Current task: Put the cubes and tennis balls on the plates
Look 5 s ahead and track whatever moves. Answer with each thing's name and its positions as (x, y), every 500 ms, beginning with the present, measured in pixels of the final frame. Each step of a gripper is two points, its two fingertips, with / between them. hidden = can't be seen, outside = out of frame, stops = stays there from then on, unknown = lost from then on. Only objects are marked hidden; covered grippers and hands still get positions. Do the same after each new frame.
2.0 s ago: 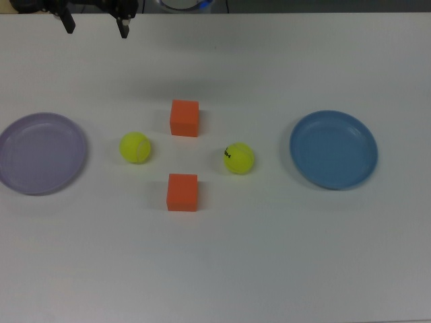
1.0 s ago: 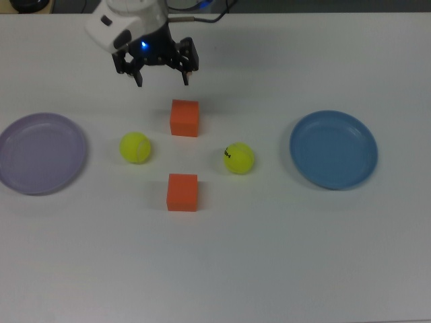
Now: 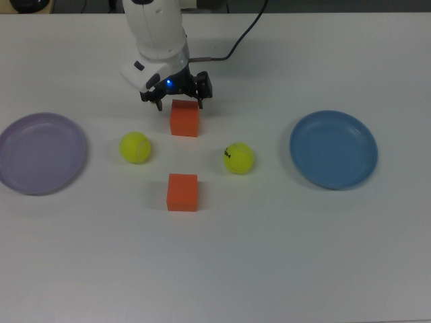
orange cube: (185, 118) (185, 118) (186, 121) (231, 111) (301, 122) (332, 134) (331, 142) (334, 143) stops
gripper: (163, 108)/(200, 106) (165, 117)/(201, 115) (174, 121)/(198, 120) (216, 111)/(243, 106) (286, 120)/(313, 112) (319, 139)/(343, 131) (318, 139)/(348, 131) (306, 146)/(349, 138) (202, 160)/(248, 156) (150, 170)/(195, 166) (161, 180)/(202, 175)

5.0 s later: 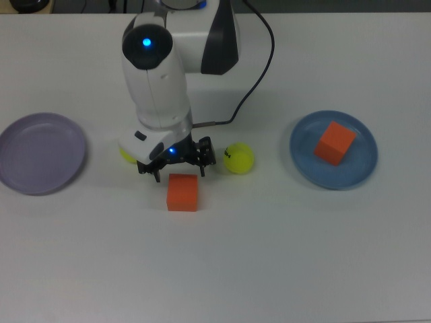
orange cube: (182, 192) (182, 192) (187, 196) (271, 149) (337, 124) (337, 127) stops
gripper: (161, 180)/(202, 175) (164, 188)/(203, 183) (175, 194)/(202, 190) (252, 151)/(282, 142) (321, 124)/(348, 116) (322, 125)/(347, 119) (317, 124)/(358, 117) (270, 115)/(317, 114) (215, 132)/(257, 134) (219, 149)/(259, 151) (221, 155)/(259, 157)

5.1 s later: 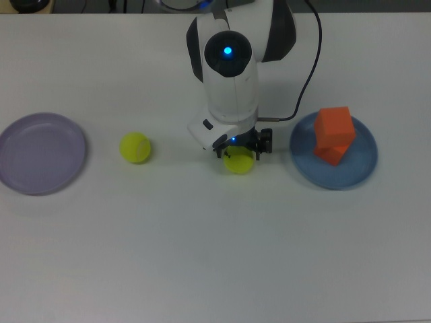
yellow tennis ball: (239, 158) (223, 162) (102, 149) (47, 137) (43, 139) (48, 142) stops
yellow tennis ball: (135, 147) (135, 147) (135, 147) (135, 147) (135, 147) (135, 147) (138, 146) (145, 142) (128, 143) (40, 139) (7, 145)
gripper: (222, 156)/(258, 158) (210, 160)/(239, 163) (97, 145)/(125, 153) (25, 128)/(49, 139) (27, 128)/(58, 140) (82, 134)/(120, 142) (128, 140)/(165, 147) (127, 141)/(163, 147) (124, 144)/(150, 150) (17, 130)/(41, 141) outside/(21, 156)

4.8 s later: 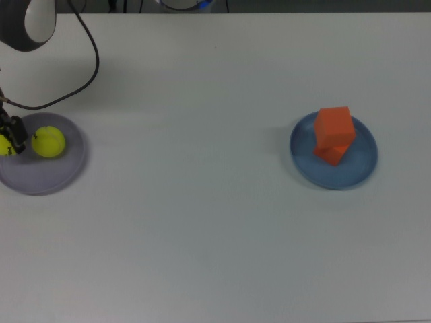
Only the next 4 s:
yellow tennis ball: (5, 140) (9, 149) (15, 155) stops
gripper: outside/(21, 151) (1, 147)/(25, 159) outside/(33, 135) (43, 54)/(89, 63) (75, 16)/(125, 23) (81, 18)/(130, 24) stops

